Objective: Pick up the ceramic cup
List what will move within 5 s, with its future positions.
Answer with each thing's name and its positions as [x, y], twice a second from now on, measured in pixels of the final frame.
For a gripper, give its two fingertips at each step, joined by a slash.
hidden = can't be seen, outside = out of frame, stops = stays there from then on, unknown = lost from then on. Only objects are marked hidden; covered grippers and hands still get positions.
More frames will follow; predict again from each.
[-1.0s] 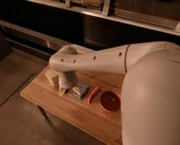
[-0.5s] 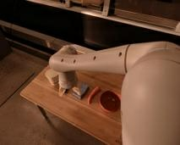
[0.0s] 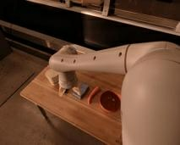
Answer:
robot's right gripper: [62, 96]/[80, 94] [62, 96]/[80, 94] [62, 96]/[80, 94] [62, 96]/[80, 94] [63, 88]/[80, 87] [65, 79]/[81, 81] [62, 76]/[78, 76] [57, 75]/[73, 73] [54, 74]/[70, 71] [56, 74]/[71, 71] [55, 74]/[70, 70]

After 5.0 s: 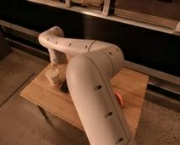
cream ceramic cup: [53, 76] [53, 76] [54, 77] [56, 77] [56, 74] [58, 70] [64, 73] [67, 77] [64, 75] [61, 75] [59, 75]
robot's right gripper: [55, 74]/[70, 70] [53, 75]/[68, 71] [58, 75]/[67, 74] [63, 75]/[64, 75] [61, 71]/[62, 71] [62, 65]/[63, 65] [69, 68]/[71, 68] [73, 74]/[74, 74] [70, 72]/[71, 72] [66, 72]/[67, 72] [64, 71]/[65, 71]

